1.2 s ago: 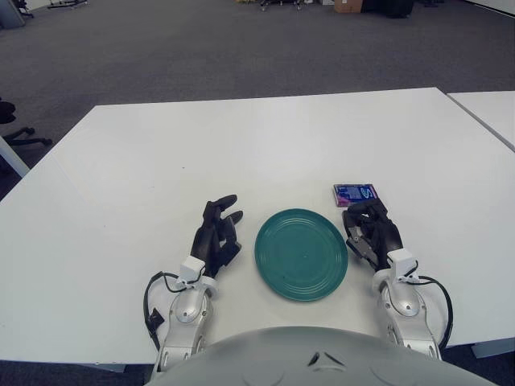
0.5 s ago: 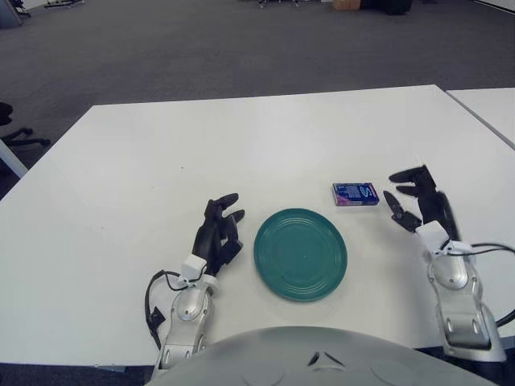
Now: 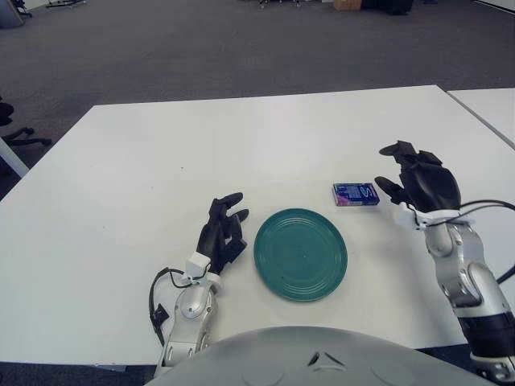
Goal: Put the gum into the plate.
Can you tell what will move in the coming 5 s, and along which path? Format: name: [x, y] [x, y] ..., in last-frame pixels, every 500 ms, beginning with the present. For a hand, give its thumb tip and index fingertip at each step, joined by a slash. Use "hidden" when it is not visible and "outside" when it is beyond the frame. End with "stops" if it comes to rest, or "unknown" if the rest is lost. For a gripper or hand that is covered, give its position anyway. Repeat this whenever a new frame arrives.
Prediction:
blue gum pack: [356, 195] [356, 195] [356, 195] [355, 193] [353, 191] [352, 185] [350, 178] [350, 172] [353, 171] [352, 164] [336, 181]
right robot hand: [375, 179]/[379, 152] [360, 199]/[358, 161] [356, 217]/[347, 174] [353, 219]/[342, 177] [351, 214]/[340, 175] [345, 203]/[341, 169] [339, 192]/[342, 164] [337, 186]/[342, 159] [340, 184]/[345, 157] [343, 180]/[343, 151] [332, 197]/[325, 167]

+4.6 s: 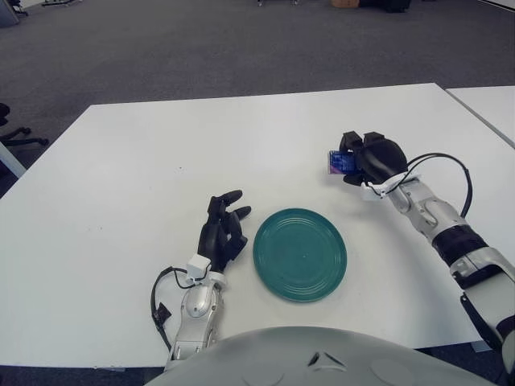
blue gum pack: [352, 162] [332, 186] [313, 209] [295, 232] [293, 249] [294, 254] stops
left robot hand: [235, 213]/[241, 192] [233, 213]/[240, 192] [232, 213]/[239, 192] [230, 212]/[237, 191] [227, 211]/[235, 191] [223, 211]/[230, 188] [220, 211]/[226, 185] [220, 212]/[227, 185] [222, 213]/[229, 185] [223, 215]/[233, 186] [224, 216]/[234, 187]
right robot hand: [344, 179]/[342, 150] [329, 202]/[321, 172] [315, 225]/[301, 194] [301, 248]/[281, 216] [299, 262]/[276, 229] [298, 266]/[268, 222] [296, 263]/[262, 211] [292, 244]/[272, 180] [311, 220]/[303, 170] [336, 195]/[339, 167] [360, 207]/[369, 178]

